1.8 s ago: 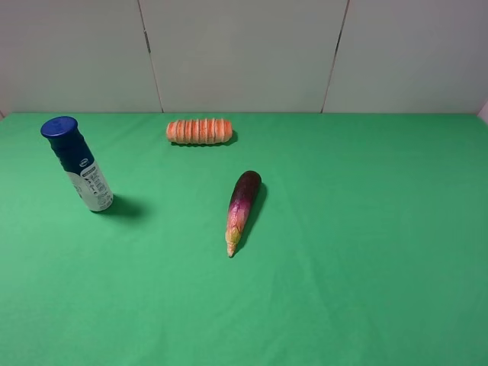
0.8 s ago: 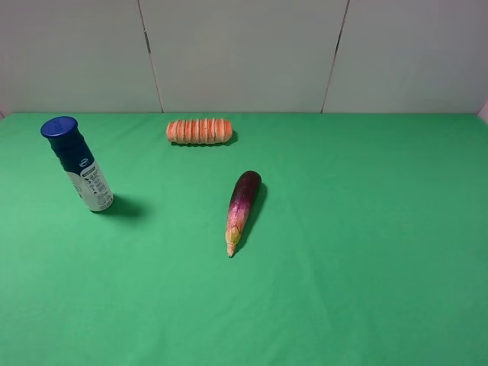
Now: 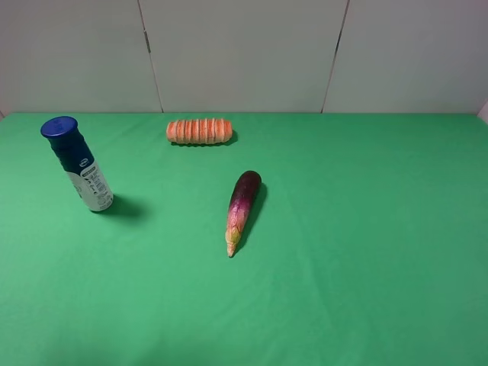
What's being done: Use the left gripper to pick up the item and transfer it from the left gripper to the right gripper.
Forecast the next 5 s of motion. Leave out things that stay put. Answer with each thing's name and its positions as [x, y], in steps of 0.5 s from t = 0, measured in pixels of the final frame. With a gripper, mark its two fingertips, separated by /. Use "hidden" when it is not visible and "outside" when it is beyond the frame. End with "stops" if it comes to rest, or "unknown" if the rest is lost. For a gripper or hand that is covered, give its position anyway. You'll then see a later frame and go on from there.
blue and white bottle: [79, 164] [79, 164] [79, 164] [79, 164] [79, 163] [81, 160] [83, 157] [89, 129] [95, 88] [152, 99] [196, 114]
left gripper: outside [0, 74]/[28, 67] [5, 115]/[78, 111] [28, 143]/[95, 143] [48, 163]/[107, 166] [55, 158]/[103, 161] [63, 153]/[100, 156] [70, 124]/[105, 126] [77, 83]/[113, 84] [135, 93]/[172, 96] [178, 107]/[216, 113]

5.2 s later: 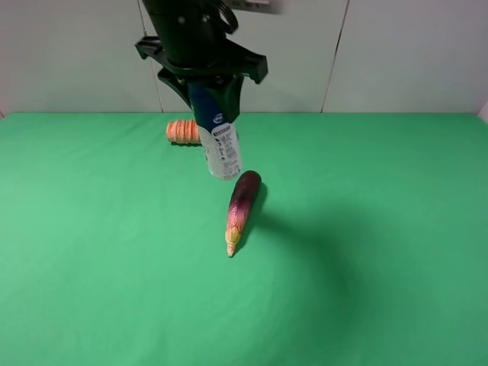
blue and white bottle: [213, 120] [262, 126] [278, 129] [310, 128] [317, 115] [303, 85] [307, 80] [308, 80] [308, 79] [309, 79] [312, 76]
left gripper: [194, 114]/[233, 120] [244, 115]/[282, 128] [259, 118]/[300, 130] [290, 118]/[333, 125] [296, 108]/[339, 109] [282, 84]/[320, 73] [285, 79]/[323, 66] [286, 79]/[324, 66] [286, 79]/[325, 66] [287, 79]/[326, 66] [289, 75]/[328, 61]
right gripper: outside outside outside outside outside outside [406, 152]/[474, 120] [364, 141]/[424, 109] [322, 129]/[375, 99] [298, 123]/[347, 93] [303, 120]/[341, 96]

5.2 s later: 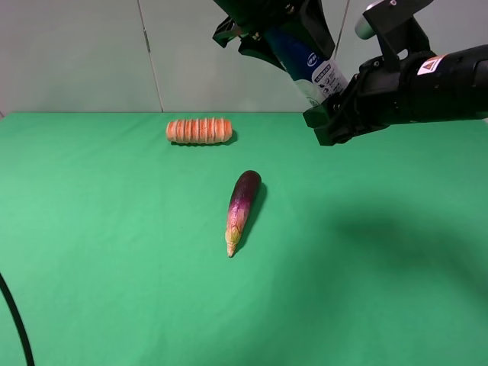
blue and white bottle: [313, 75] [313, 75] [318, 70] [321, 67] stops
left gripper: [291, 73]/[329, 59] [291, 73]/[329, 59] [286, 73]/[342, 50] [282, 73]/[352, 44] [259, 61]/[327, 30] [222, 41]/[286, 10] [140, 23]/[204, 14] [52, 0]/[127, 5] outside outside outside

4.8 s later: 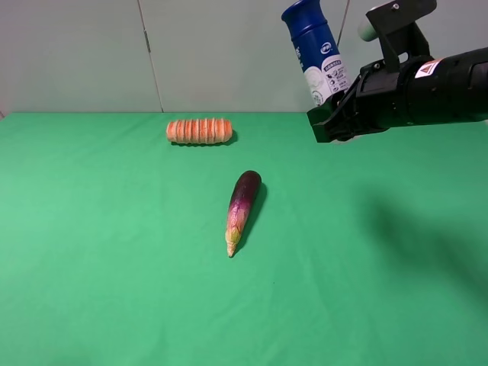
blue and white bottle: [323, 69] [324, 68] [324, 68] [326, 71] [335, 86] [344, 102] [369, 130] [376, 176] [367, 192] [364, 200] [362, 205]
right gripper: [309, 117]/[341, 97] [309, 117]/[341, 97] [308, 117]/[341, 96] [310, 119]/[343, 99] [319, 132]/[352, 111] [329, 145]/[360, 124] [355, 169]/[385, 147] [364, 207]/[395, 188] [358, 221]/[392, 202] [350, 227]/[393, 208] [343, 230]/[396, 210]

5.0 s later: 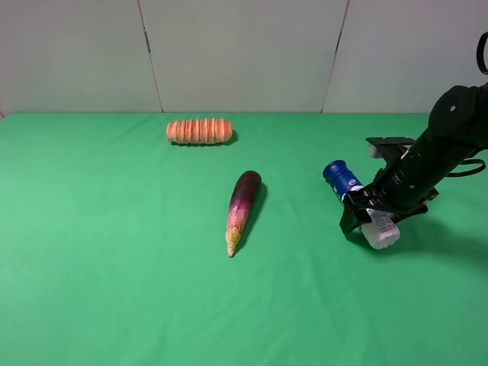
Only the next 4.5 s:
right gripper: [343, 230]/[396, 210] [357, 204]/[413, 185] [372, 178]/[429, 161] [408, 151]/[471, 135] outside outside outside outside outside outside

